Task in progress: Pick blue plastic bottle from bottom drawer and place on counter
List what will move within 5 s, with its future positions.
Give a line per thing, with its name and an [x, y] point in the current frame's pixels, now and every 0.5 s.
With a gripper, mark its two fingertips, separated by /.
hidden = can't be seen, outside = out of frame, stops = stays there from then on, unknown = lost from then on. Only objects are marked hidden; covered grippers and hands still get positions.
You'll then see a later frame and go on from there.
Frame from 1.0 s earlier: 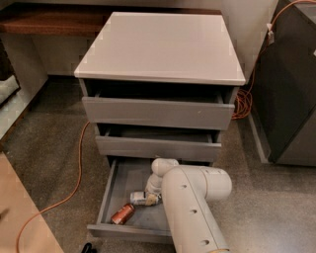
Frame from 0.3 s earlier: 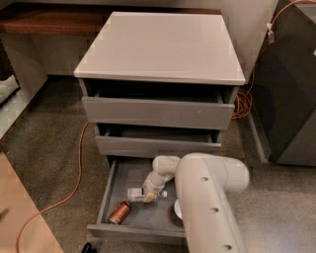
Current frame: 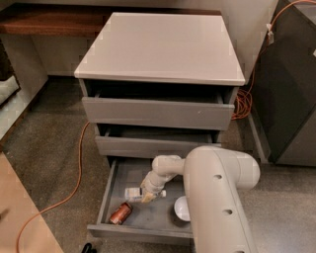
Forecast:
clear plastic bottle with blue-white label: [144, 194] [142, 194] [140, 194] [139, 188] [138, 184] [138, 180] [137, 172] [138, 161] [139, 148] [140, 134] [141, 125]
robot gripper: [142, 188]/[143, 202] [140, 187]/[142, 202] [137, 187]/[141, 204] [135, 181]/[141, 198] [134, 176]/[141, 194] [133, 172]/[141, 190] [132, 164]/[140, 183] [133, 152]/[140, 173] [133, 138]/[143, 159] [134, 125]/[145, 147] [135, 116]/[146, 137]

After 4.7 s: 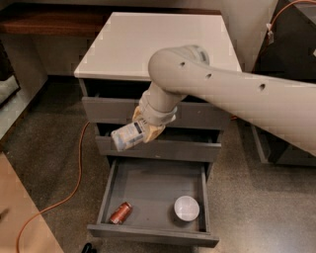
clear plastic bottle with blue-white label: [140, 130] [142, 123] [145, 109] [149, 99] [150, 90] [152, 87] [153, 82] [153, 77] [154, 72] [151, 68] [146, 64]
orange soda can: [121, 213] [121, 213] [121, 213] [121, 213] [121, 213] [121, 213] [121, 215] [120, 218] [120, 221] stops
robot gripper: [134, 121]/[146, 142] [135, 113]/[147, 135] [138, 99]/[152, 121] [141, 89]/[156, 112] [142, 79]/[158, 101] [143, 76]/[159, 99] [144, 73]/[161, 95] [145, 68]/[162, 89] [146, 63]/[164, 83] [142, 60]/[160, 79] [138, 57]/[155, 75]

